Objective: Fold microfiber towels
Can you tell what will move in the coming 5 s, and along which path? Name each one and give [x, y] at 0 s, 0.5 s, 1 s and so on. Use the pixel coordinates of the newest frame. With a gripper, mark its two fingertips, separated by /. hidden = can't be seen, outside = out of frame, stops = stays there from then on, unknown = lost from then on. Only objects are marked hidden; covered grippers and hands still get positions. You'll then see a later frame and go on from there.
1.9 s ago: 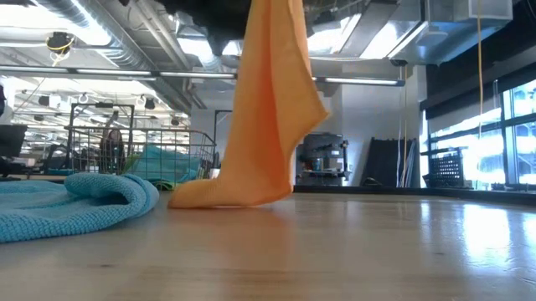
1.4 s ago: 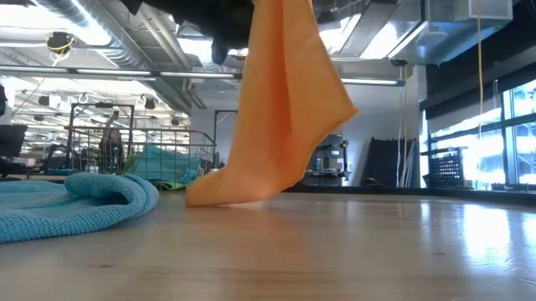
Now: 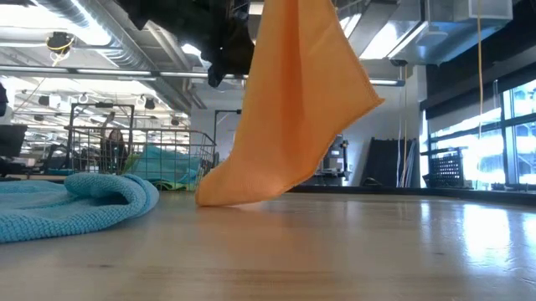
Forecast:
orange microfiber towel: [294, 106] [296, 103] [304, 107] [290, 105] [285, 154] [280, 166] [281, 173] [285, 179] [289, 184] [289, 188] [289, 191]
robot's left gripper: [271, 73]/[272, 72] [251, 45]/[251, 45] [239, 37]/[239, 37] [224, 40]/[224, 40] [168, 105]/[168, 105] [188, 114]/[188, 114] [208, 131]/[208, 131] [219, 151]/[219, 151] [227, 153]/[228, 153] [222, 130]/[227, 130] [223, 123]/[227, 121]
robot's right gripper: outside outside [344, 1]/[344, 1] [344, 16]/[344, 16] [415, 119]/[414, 120] [380, 137]/[380, 138] [352, 144]/[352, 144] [363, 162]/[363, 162] [369, 169]/[370, 169] [372, 165]/[376, 163] [366, 156]/[367, 157]

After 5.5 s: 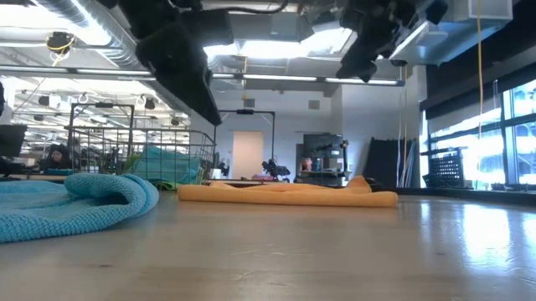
orange microfiber towel: [288, 194] [288, 194] [288, 194] [295, 192] [311, 189] [323, 182] [328, 176] [331, 171] [334, 167] [336, 166] [339, 166]
robot's left gripper: [217, 125]/[215, 124] [204, 171]/[198, 174] [209, 173]/[203, 177] [180, 199]/[174, 201] [174, 176]/[174, 176] [210, 124]/[210, 124] [266, 138]/[264, 136] [259, 176]/[259, 177] [278, 135]/[281, 134] [248, 164]/[248, 162] [252, 155]/[255, 153]
robot's right gripper: [343, 65]/[338, 77] [378, 133]/[369, 141] [375, 200]/[367, 198] [373, 218]/[367, 216] [389, 196]/[389, 196] [379, 135]/[379, 135] [368, 133]/[368, 133] [371, 102]/[371, 102] [386, 111]/[385, 111] [384, 112]/[383, 112] [393, 112]/[393, 113]

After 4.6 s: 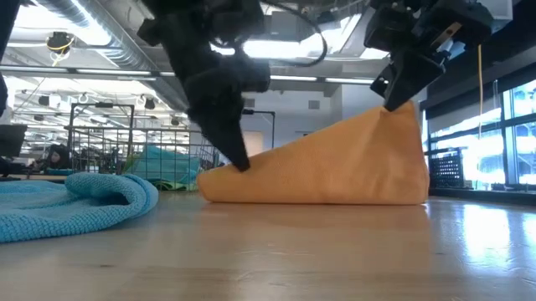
orange microfiber towel: [336, 166] [340, 166] [343, 166] [334, 156] [327, 152] [323, 168] [320, 183] [318, 185] [316, 182] [314, 180] [309, 176]
robot's left gripper: [243, 168]/[244, 167] [242, 169]/[243, 169] [218, 187]/[218, 190] [214, 171]/[214, 171] [230, 125]/[230, 125] [226, 127]/[226, 127] [194, 173]/[194, 173] [186, 188]/[186, 188] [226, 159]/[226, 159] [253, 123]/[253, 123] [225, 121]/[225, 121]
robot's right gripper: [386, 110]/[386, 111] [394, 113]/[393, 113] [398, 114]/[398, 114] [403, 119]/[403, 119] [386, 86]/[386, 86] [374, 93]/[374, 93] [421, 174]/[421, 174] [437, 178]/[436, 179] [352, 86]/[353, 105] [271, 98]/[280, 118] [235, 131]/[247, 139]

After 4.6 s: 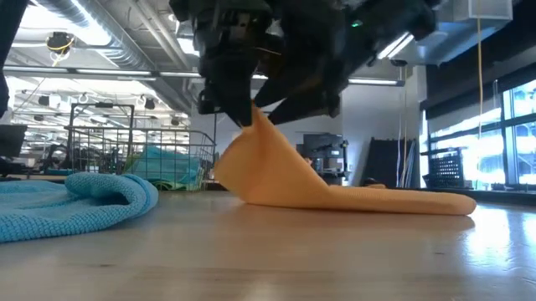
orange microfiber towel: [314, 180] [308, 175] [302, 171] [320, 174] [337, 177] [338, 179] [338, 179] [338, 179] [342, 179] stops
robot's left gripper: [245, 125]/[245, 125] [226, 117]/[226, 117] [228, 104]/[228, 104] [213, 124]/[209, 115] [202, 140]/[186, 131] [205, 178]/[183, 175] [205, 185]/[181, 184] [222, 193]/[200, 199] [177, 188]/[176, 188] [189, 153]/[189, 153] [188, 153]/[188, 153]
robot's right gripper: [257, 107]/[268, 124] [235, 131]/[245, 138] [237, 131]/[241, 133] [274, 155]/[274, 155] [292, 162]/[292, 163] [298, 165]/[298, 165] [298, 166]/[299, 166] [299, 166]/[299, 166] [307, 165]/[308, 165] [360, 175]/[360, 175] [360, 170]/[355, 174]

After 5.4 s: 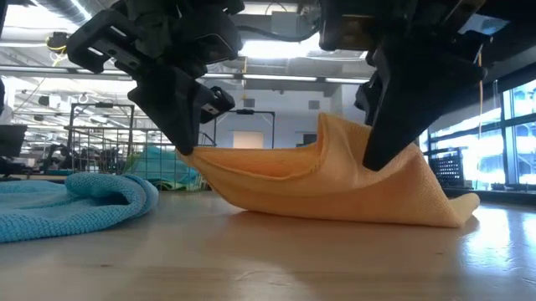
orange microfiber towel: [343, 181] [345, 180] [347, 178] [339, 172] [328, 164] [328, 156] [336, 147] [362, 142] [408, 157] [429, 174] [430, 190]
robot's left gripper: [188, 153]/[188, 153] [185, 153]/[185, 153] [194, 144]/[181, 141] [236, 112]/[211, 98] [241, 147]/[219, 134] [246, 162]/[228, 153] [239, 161]/[229, 157] [276, 111]/[276, 111] [328, 135]/[328, 135] [361, 132]/[361, 132] [346, 161]/[346, 161]
robot's right gripper: [372, 168]/[363, 173] [355, 155]/[353, 158] [391, 150]/[391, 151] [364, 144]/[364, 144] [345, 111]/[345, 111] [342, 106]/[342, 106] [351, 84]/[352, 85] [401, 91]/[401, 92] [464, 118]/[465, 118] [487, 152]/[488, 152] [468, 186]/[469, 185]

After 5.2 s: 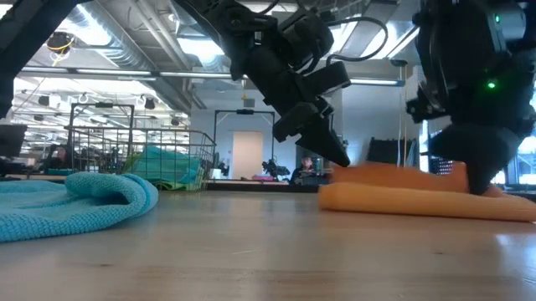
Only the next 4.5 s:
orange microfiber towel: [432, 196] [438, 195] [444, 194] [448, 195] [448, 200] stops
robot's left gripper: [345, 162]/[345, 163] [343, 163]/[341, 166] [330, 165]/[329, 167] [304, 114]/[305, 112] [282, 51]/[283, 46] [266, 39]/[266, 33] [251, 7]/outside [249, 5]/outside [249, 0]/outside [249, 1]/outside
robot's right gripper: [477, 193]/[478, 192] [489, 191]/[490, 190] [482, 173]/[482, 172] [460, 159]/[463, 153] [426, 111]/[440, 109] [389, 131]/[400, 135] [416, 154]/[427, 165] [453, 176]/[461, 192] [449, 195]/[465, 209] [441, 190]/[452, 207]

